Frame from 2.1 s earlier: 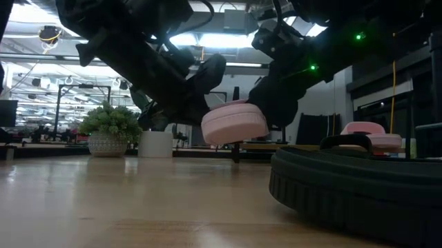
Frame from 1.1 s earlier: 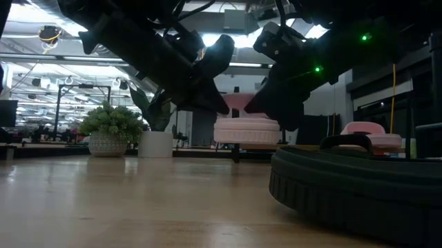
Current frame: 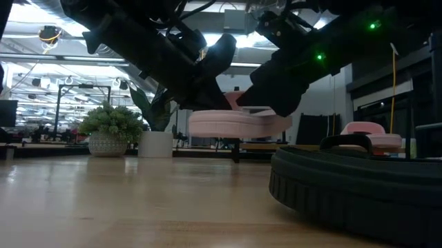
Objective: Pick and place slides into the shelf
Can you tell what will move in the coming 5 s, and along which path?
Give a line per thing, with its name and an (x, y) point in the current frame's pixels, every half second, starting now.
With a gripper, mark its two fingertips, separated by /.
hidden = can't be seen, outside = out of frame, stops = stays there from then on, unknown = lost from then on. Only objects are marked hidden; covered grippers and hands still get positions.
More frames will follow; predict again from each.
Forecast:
pink slide sandal: (240, 119) (237, 121) (240, 119) (245, 114) (247, 112) (247, 113) (246, 112) (257, 76) (295, 37) (313, 49) (315, 76)
robot's left gripper: (227, 108)/(227, 108) (226, 109)/(226, 109) (226, 109)/(226, 109) (226, 109)/(226, 109) (226, 108)/(227, 108) (226, 108)/(228, 107) (219, 93)/(228, 88) (189, 54)/(193, 51) (183, 62)/(183, 62) (187, 69)/(187, 69) (189, 73)/(189, 73)
robot's right gripper: (234, 104)/(242, 97) (236, 101)/(243, 95) (241, 100)/(246, 94) (243, 101)/(247, 96) (245, 100)/(248, 95) (246, 99)/(246, 98) (246, 98)/(246, 98) (250, 67)/(251, 66) (283, 27)/(283, 26) (300, 43)/(300, 43) (300, 69)/(300, 68)

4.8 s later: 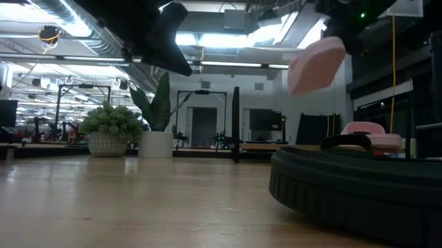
pink slide sandal: (317, 65) (312, 92) (322, 107) (324, 116) (326, 125) (329, 129) (331, 130) stops
robot's right gripper: (302, 63)/(302, 62) (300, 86)/(300, 85) (307, 99)/(307, 99) (307, 116)/(306, 116) (310, 119)/(310, 119) (316, 122)/(315, 121) (318, 122)/(317, 121) (317, 122)/(316, 121) stops

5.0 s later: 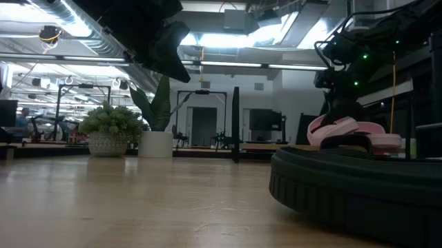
robot's left gripper: (187, 80)/(187, 80) (187, 80)/(187, 80) (187, 81)/(187, 81) (187, 81)/(187, 81) (192, 75)/(192, 75) (199, 70)/(199, 70) (217, 48)/(217, 48) (218, 42)/(218, 42) (218, 44)/(218, 44) (214, 36)/(214, 36) (203, 25)/(203, 25)
robot's right gripper: (316, 125)/(314, 118) (317, 124)/(315, 117) (307, 112)/(306, 105) (295, 80)/(295, 79) (303, 46)/(303, 46) (327, 53)/(327, 53) (334, 59)/(334, 59) (362, 33)/(362, 33) outside outside outside

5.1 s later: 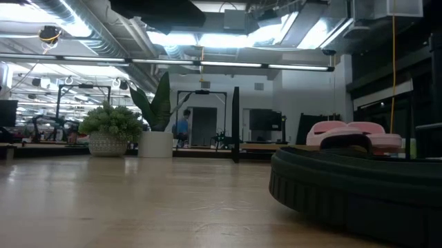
black slide sandal: (376, 193) (376, 193) (376, 193) (376, 193) (373, 194) (345, 178) (325, 171) (305, 168) (297, 167) stops
robot's left gripper: (202, 23)/(202, 23) (202, 23)/(202, 23) (202, 23)/(202, 23) (201, 24)/(201, 24) (200, 26)/(200, 26) (200, 26)/(200, 26) (199, 28)/(199, 28) (198, 30)/(198, 30) (198, 31)/(198, 31) stops
robot's right gripper: outside outside outside outside outside outside outside (378, 136)/(387, 134) (369, 60)/(374, 76) (334, 54)/(341, 72) (328, 60)/(333, 79)

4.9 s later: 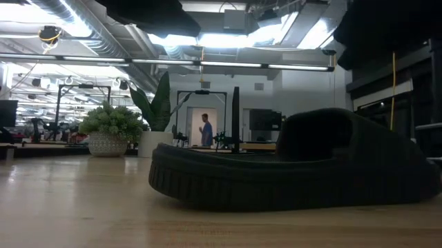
robot's left gripper: (197, 33)/(197, 33) (194, 37)/(194, 37) (194, 38)/(194, 38) (191, 42)/(191, 42) (191, 42)/(191, 42) (193, 44)/(193, 44) (196, 50)/(196, 50) (187, 62)/(187, 62) (184, 65)/(184, 65) (184, 66)/(184, 66) (182, 68)/(182, 68)
robot's right gripper: (325, 52)/(331, 73) (326, 59)/(331, 78) (317, 37)/(314, 62) (329, 45)/(324, 60) (329, 47)/(324, 62) (327, 44)/(322, 60) outside/(306, 17) (317, 12)/(316, 27) (326, 68)/(325, 64) (340, 83)/(336, 80) (305, 91)/(309, 87)

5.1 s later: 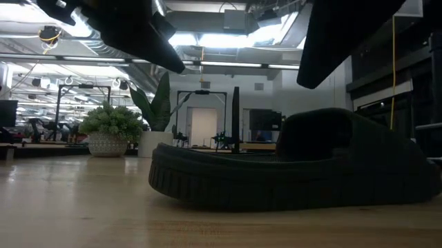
black slide sandal: (297, 167) (297, 167) (299, 168) (301, 170) (304, 172) (323, 178) (344, 181) (346, 182) (343, 182) (342, 182) (356, 141)
robot's right gripper: (302, 94)/(307, 90) (291, 102)/(299, 96) (293, 103)/(304, 95) (329, 138)/(338, 119) (362, 156)/(362, 132) (390, 159)/(368, 132) (378, 155)/(353, 127) (364, 154)/(350, 129) (349, 125)/(339, 110) (323, 129)/(322, 114) (325, 123)/(325, 118)

